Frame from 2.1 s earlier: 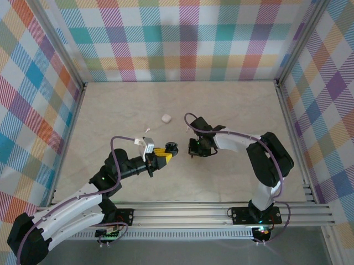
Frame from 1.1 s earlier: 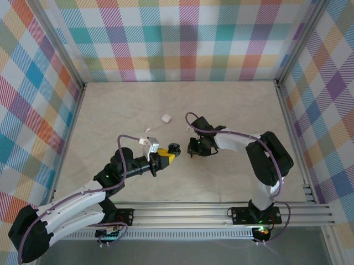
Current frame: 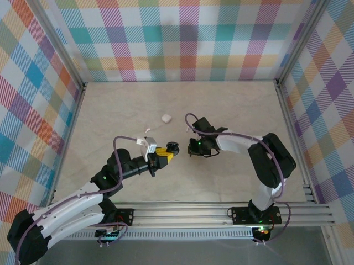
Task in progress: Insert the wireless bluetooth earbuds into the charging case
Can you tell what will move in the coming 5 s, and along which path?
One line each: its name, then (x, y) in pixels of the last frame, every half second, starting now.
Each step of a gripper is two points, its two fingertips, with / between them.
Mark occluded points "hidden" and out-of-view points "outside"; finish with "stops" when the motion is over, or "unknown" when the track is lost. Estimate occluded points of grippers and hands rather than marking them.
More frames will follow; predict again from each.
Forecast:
black earbud: (191, 155) hidden hidden hidden (167, 138) (165, 142) (164, 144) (163, 145) (162, 142) stops
robot's right gripper: (190, 152)/(191, 152) (186, 136)/(187, 136) (184, 129)/(185, 128) (174, 134)/(174, 133) (167, 140)/(168, 137) (166, 144)/(167, 141) (165, 145)/(166, 142) (164, 145)/(165, 142) (164, 143)/(164, 140) stops

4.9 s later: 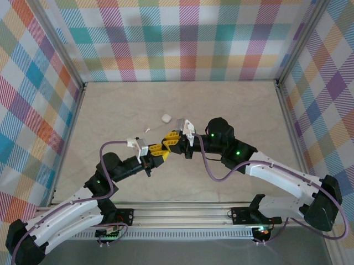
black charging case: (168, 144) (168, 143) (167, 143) (167, 142) (167, 142) (171, 141) (178, 139) (182, 137) stops
black earbud: (163, 142) (162, 142) (163, 142) (164, 142) (165, 143) (169, 142) (177, 140) (180, 139) hidden hidden hidden
robot's left gripper: (167, 149)/(168, 151) (166, 148)/(167, 150) (166, 147)/(167, 149) (166, 147)/(167, 148) (165, 146)/(167, 148) (167, 148)/(168, 150) (177, 143)/(178, 145) (179, 141)/(180, 143) (182, 139)/(183, 141) stops
robot's right gripper: (164, 142)/(165, 139) (164, 143)/(165, 139) (164, 144)/(165, 140) (164, 146)/(166, 139) (163, 142)/(167, 131) (178, 124)/(183, 118) (180, 129)/(183, 126) (181, 131)/(183, 129) (180, 132)/(182, 130) (181, 134)/(183, 131) (184, 135)/(185, 130)

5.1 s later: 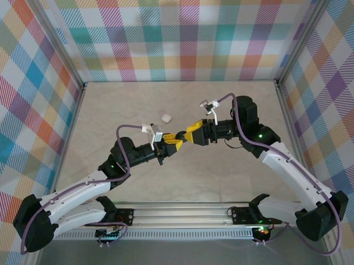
black charging case: (182, 136) (178, 135) (180, 134) (181, 133) (180, 129) (199, 131) (217, 131) (217, 129) (219, 130) (219, 130) hidden
robot's left gripper: (180, 139)/(181, 140) (176, 138)/(177, 139) (179, 136)/(179, 138) (180, 136)/(180, 137) (179, 132)/(180, 133) (172, 126)/(184, 136) (157, 130)/(174, 136) (150, 130)/(167, 134) (146, 132)/(163, 136) (134, 140)/(152, 141) (130, 146)/(148, 145)
robot's right gripper: (185, 136)/(187, 131) (187, 136)/(190, 130) (187, 135)/(188, 130) (184, 134)/(184, 131) (183, 129)/(183, 128) (197, 121)/(198, 121) (218, 130)/(220, 131) (219, 127)/(222, 130) (223, 125)/(229, 128) (170, 110)/(180, 107) (163, 113)/(174, 107)

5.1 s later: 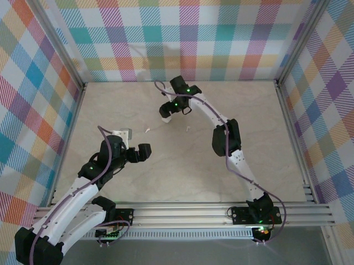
robot's left gripper: (130, 146)/(148, 146) (129, 150)/(147, 149) (130, 151)/(147, 150) (137, 142)/(152, 143) (168, 130)/(180, 142) (170, 116)/(182, 127) (173, 112)/(183, 120) (178, 113)/(182, 117) (174, 112)/(176, 114) (171, 117)/(172, 119) (168, 119)/(169, 121)
robot's right gripper: (163, 114)/(174, 108) (163, 123)/(171, 115) (164, 126)/(169, 122) (170, 116)/(177, 114) (171, 113)/(178, 114) (173, 115)/(180, 117) (174, 114)/(181, 116) (172, 114)/(179, 116) (173, 112)/(184, 114) (175, 113)/(178, 110) (172, 118)/(172, 115)

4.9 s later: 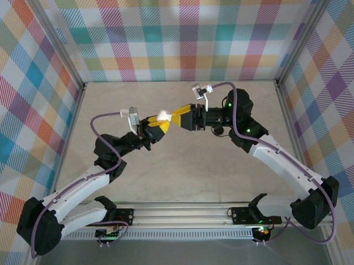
white charging case: (164, 116) (165, 116) (165, 119) (173, 130) (177, 138) (177, 140) (176, 141) (174, 142) (173, 143) (171, 145) (172, 146)
robot's left gripper: (168, 119)/(169, 121) (169, 120)/(170, 122) (167, 121)/(170, 129) (165, 135)/(169, 145) (178, 136)/(179, 144) (178, 138)/(178, 146) (181, 143)/(181, 145) (178, 144)/(178, 147) (175, 147)/(176, 149) (175, 148)/(175, 150) (175, 149)/(175, 152)
robot's right gripper: (172, 118)/(173, 114) (168, 119)/(168, 116) (168, 120)/(168, 119) (179, 125)/(179, 123) (181, 140)/(181, 138) (181, 140)/(181, 137) (182, 139)/(181, 137) (180, 139)/(181, 131) (175, 142)/(176, 132) (173, 147)/(172, 137) (174, 138)/(174, 131)

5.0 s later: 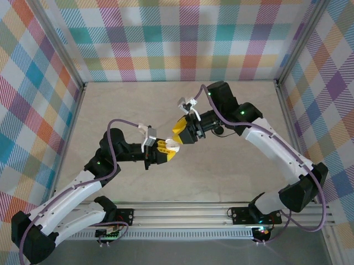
white charging case: (172, 146) (171, 144) (162, 149) (160, 150) (159, 151) (159, 151) (158, 151) (158, 151) stops
white earbud: hidden hidden (188, 129) (188, 129) (188, 129) (188, 129) (189, 129) (189, 129) (176, 159) (156, 194) (141, 218)
robot's left gripper: (175, 149)/(175, 152) (174, 148)/(174, 150) (165, 153)/(166, 156) (161, 154)/(162, 156) (161, 154)/(162, 156) (161, 155)/(162, 157) (161, 155)/(162, 157) (160, 155)/(161, 157) (159, 155)/(161, 157) (159, 155)/(160, 158) (151, 153)/(153, 155)
robot's right gripper: (174, 138)/(174, 132) (174, 133)/(176, 126) (188, 118)/(195, 118) (191, 128)/(197, 129) (190, 128)/(196, 129) (188, 127)/(193, 128) (186, 126)/(191, 127) (186, 126)/(188, 126) (188, 130)/(189, 130) (190, 132)/(192, 132) (185, 140)/(189, 139)

